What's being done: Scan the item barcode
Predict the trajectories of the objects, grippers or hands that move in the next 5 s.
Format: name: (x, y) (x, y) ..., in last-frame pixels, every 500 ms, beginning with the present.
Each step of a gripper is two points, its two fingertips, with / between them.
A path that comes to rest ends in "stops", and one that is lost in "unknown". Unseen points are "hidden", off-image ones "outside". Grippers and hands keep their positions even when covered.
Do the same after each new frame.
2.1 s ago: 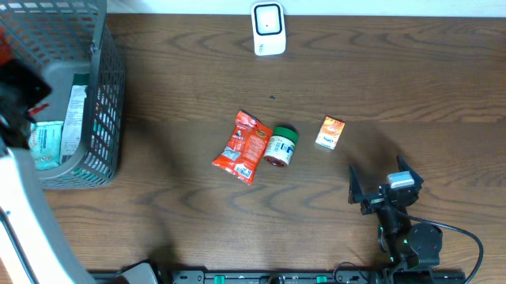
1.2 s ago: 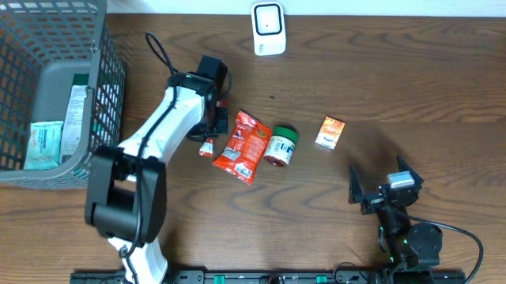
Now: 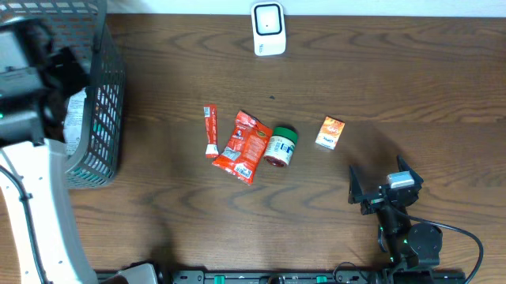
light teal wipes pack: hidden hidden (44, 145) (35, 141) (22, 134) (11, 115) hidden (68, 144) stops
robot's left gripper: (18, 87)/(64, 66) (24, 136)/(61, 119) (31, 148)/(66, 133) (43, 145)/(58, 139) (33, 128)/(36, 127) outside (3, 110)/(37, 82) (73, 142)/(102, 122) (87, 147)/(104, 139) (62, 144)/(84, 129) (71, 149)/(97, 133)

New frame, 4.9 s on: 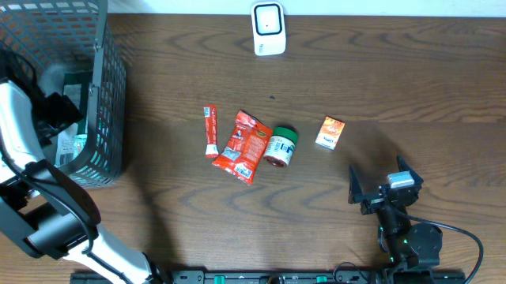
light teal wipes pack: (70, 146) hidden hidden hidden (168, 98) (219, 110) (232, 118) (225, 117) (227, 97) (241, 103) (251, 95)
robot's left gripper: (54, 141)/(80, 123) (80, 155)/(106, 142) (86, 149)/(89, 147) (37, 105)/(40, 103) (115, 82)/(118, 81) (234, 103)/(235, 102) (239, 112)/(240, 111) (221, 114)/(233, 109) (228, 85)/(229, 84) (241, 94)/(242, 93) (224, 93)/(231, 80)

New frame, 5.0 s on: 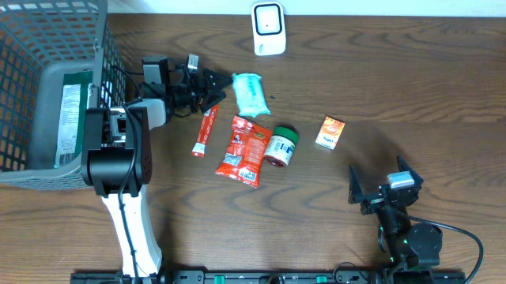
green 3M gloves packet: (80, 121) hidden hidden (80, 121) (80, 121) (80, 121) (84, 121) (87, 120) (92, 119) (77, 95) (115, 78)
robot's left gripper: (224, 93)/(231, 80) (222, 47)/(232, 38) (87, 33)/(106, 12) outside/(40, 75) (49, 124)/(84, 112) (61, 129)/(93, 119) (65, 129)/(95, 119) (76, 130)/(99, 120) (103, 124)/(104, 124) (38, 86)/(39, 85) (88, 72)/(90, 72)

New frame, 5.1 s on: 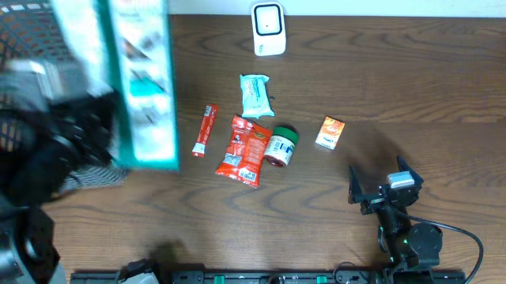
green 3M gloves packet: (123, 75) (141, 127) (133, 139) (142, 140) (167, 140) (192, 140) (202, 140) stops
robot's left gripper: (119, 97)/(121, 97) (140, 136)/(142, 135) (123, 140)/(125, 140) (141, 132)/(143, 131) (187, 133)/(189, 132) (183, 142)/(205, 135) (176, 138)/(204, 130) stops
robot's right gripper: (351, 166)/(394, 157) (351, 166)/(394, 157) (351, 166)/(394, 157) (351, 166)/(394, 157) (351, 166)/(394, 157) (351, 167)/(394, 157) (352, 166)/(394, 156) (352, 165)/(395, 155) (369, 149)/(416, 144) (359, 114)/(379, 115) (344, 121)/(361, 125)

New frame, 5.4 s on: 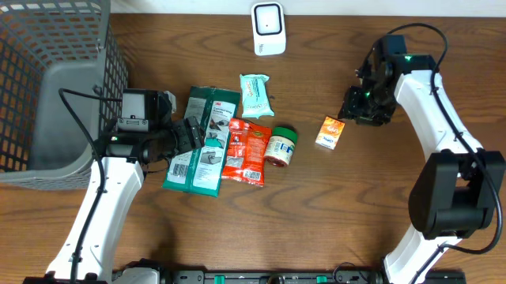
small orange tissue pack: (330, 133) (330, 133) (326, 134) (321, 110) (284, 129) (291, 131) (289, 112) (321, 104) (327, 64) hidden (271, 18)
robot's left gripper: (175, 141)/(204, 133) (175, 141)/(204, 133) (175, 141)/(204, 133) (175, 141)/(204, 133) (173, 137)/(202, 128) (157, 136)/(188, 126) stops
robot's right gripper: (341, 116)/(356, 121) (330, 131)/(342, 136) (330, 133)/(330, 133) (326, 110)/(326, 110) (288, 128)/(288, 128) (295, 129)/(295, 129) (293, 112)/(293, 112) (324, 122)/(324, 122) (319, 36)/(319, 36) (270, 14)/(270, 14) (266, 13)/(266, 13)

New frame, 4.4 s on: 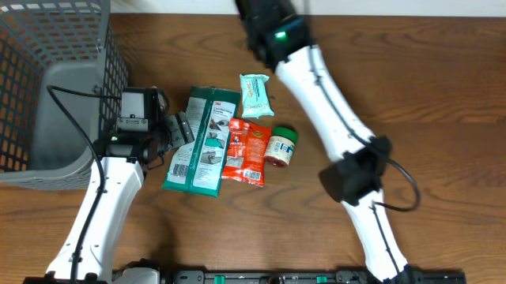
small orange tissue pack: hidden (269, 17) (280, 19) (274, 13) hidden hidden (414, 81) (425, 122) (428, 130) stops
robot's right gripper: (275, 11)/(275, 11) (266, 17)/(266, 17) (279, 19)/(279, 19) (270, 13)/(270, 13) (273, 15)/(273, 15) (356, 11)/(356, 11) (427, 90)/(427, 90) (411, 122)/(443, 139) (360, 84)/(388, 101) (275, 102)/(312, 113) (271, 127)/(304, 140)

